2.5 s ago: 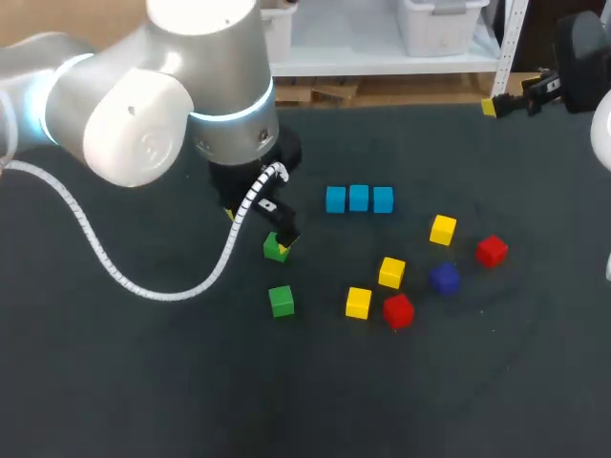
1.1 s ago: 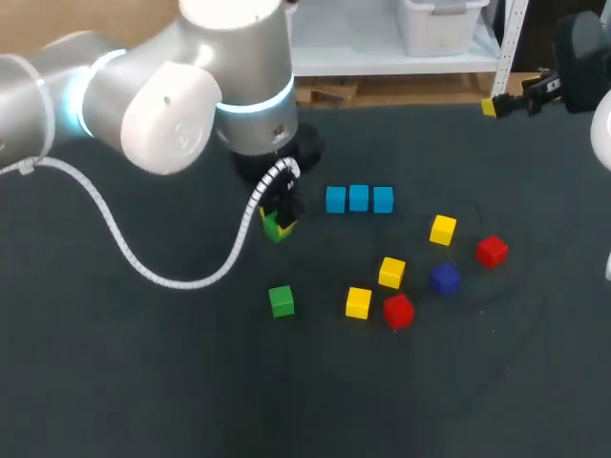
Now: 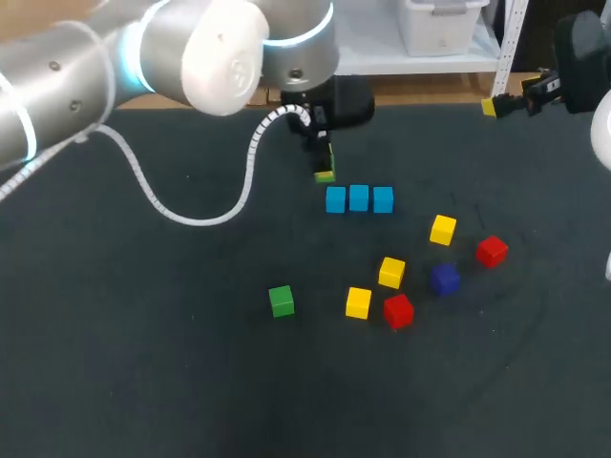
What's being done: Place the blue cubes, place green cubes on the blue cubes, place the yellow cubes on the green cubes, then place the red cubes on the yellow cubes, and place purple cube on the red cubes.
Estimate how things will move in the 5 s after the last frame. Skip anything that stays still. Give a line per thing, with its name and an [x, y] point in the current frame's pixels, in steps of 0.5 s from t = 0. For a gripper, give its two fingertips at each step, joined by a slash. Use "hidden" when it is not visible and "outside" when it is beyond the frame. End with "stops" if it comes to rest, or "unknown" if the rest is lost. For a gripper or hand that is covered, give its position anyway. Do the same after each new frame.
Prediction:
green cube: [325, 168] [338, 180] [343, 184] stops
robot's left gripper: [326, 157]/[326, 172] [344, 172]/[343, 186] [350, 177]/[350, 190] [346, 176]/[346, 189] [346, 175]/[347, 188] [345, 167]/[347, 193] [347, 168]/[348, 186] [343, 167]/[344, 188] stops

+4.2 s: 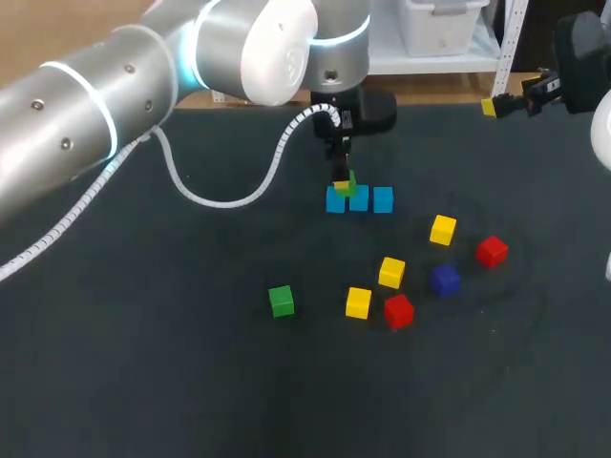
green cube: [282, 302] [282, 302] [282, 302] [282, 302] [282, 302] [282, 302] [282, 302] [282, 302] [282, 302] [289, 260] [322, 213]
robot's left gripper: [342, 168]/[342, 184] [341, 171]/[341, 183] [340, 164]/[341, 189] [328, 146]/[336, 183] [285, 167]/[300, 206] [264, 238]/[277, 284] [269, 258]/[279, 310] [277, 278]/[281, 328] [278, 280]/[282, 312] [284, 254]/[285, 271] [326, 195]/[325, 212]

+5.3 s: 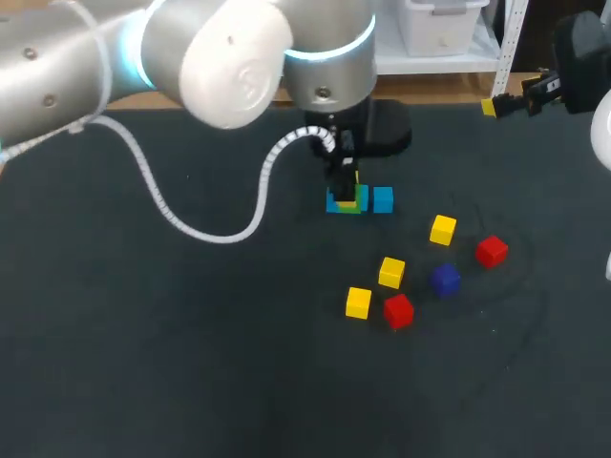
green cube: [348, 198] [378, 186] [378, 180] [378, 176] [374, 172] [372, 172] [372, 176] stops
robot's left gripper: [351, 185]/[349, 201] [378, 173]/[377, 188] [378, 168]/[376, 181] [379, 165]/[378, 178] [373, 159]/[374, 171] [371, 162]/[372, 174] [371, 166]/[373, 178] [371, 169]/[373, 181] [371, 168]/[373, 184] [371, 155]/[377, 190] [344, 116]/[353, 150]

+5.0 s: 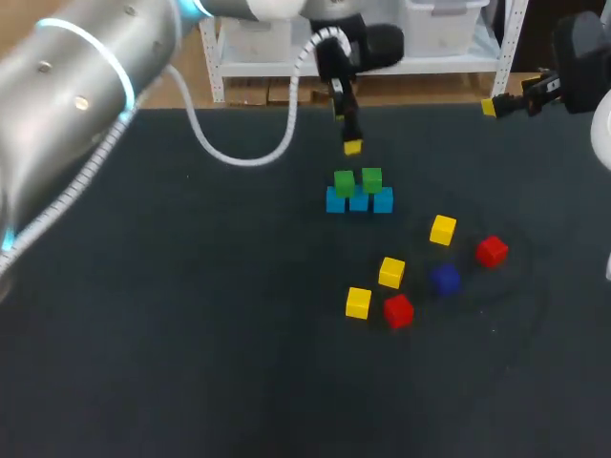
robot's left gripper: [344, 116]/[353, 150] [286, 73]/[307, 107] [201, 87]/[246, 119] [143, 142]/[206, 164] [136, 110]/[197, 127] [134, 98]/[195, 118] stops
robot's right gripper: [486, 108]/[523, 89] [486, 108]/[523, 89] [486, 108]/[523, 89] [486, 108]/[523, 89] [486, 108]/[523, 89] [486, 108]/[523, 89] [486, 108]/[523, 89] [486, 108]/[523, 89] [463, 136]/[493, 109] [441, 195]/[455, 159] [435, 226]/[451, 188]

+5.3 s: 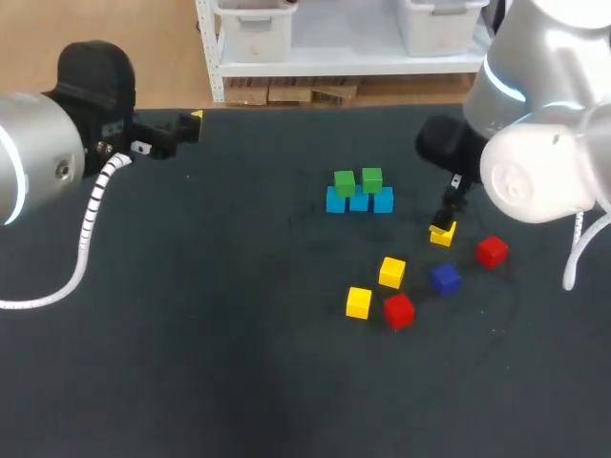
yellow cube: [443, 230] [443, 230] [440, 221] [437, 212] [408, 182] [377, 157] [362, 170] stops
robot's right gripper: [438, 231]/[453, 193] [443, 236]/[455, 197] [444, 240]/[450, 217] [440, 219]/[441, 204] [411, 164]/[408, 149] [381, 164]/[378, 150] [366, 176]/[362, 162] [363, 173]/[361, 159] stops

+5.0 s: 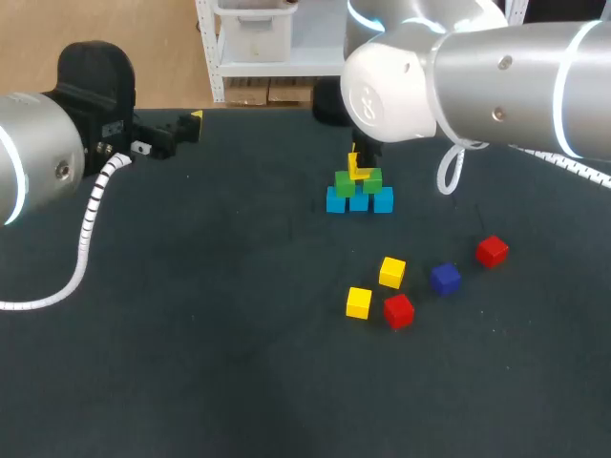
yellow cube: [391, 273] [391, 273] [391, 273] [391, 273] [391, 273] [391, 273] [391, 273] [391, 273] [393, 240] [394, 199] [395, 166]
robot's right gripper: [362, 172]/[360, 158] [362, 177]/[359, 160] [363, 179]/[359, 141] [387, 165]/[390, 126] [403, 208]/[412, 168] [398, 252]/[407, 207] [396, 279]/[404, 233] [396, 284]/[401, 255] [405, 256]/[406, 241] [421, 190]/[420, 175] [398, 170]/[396, 154]

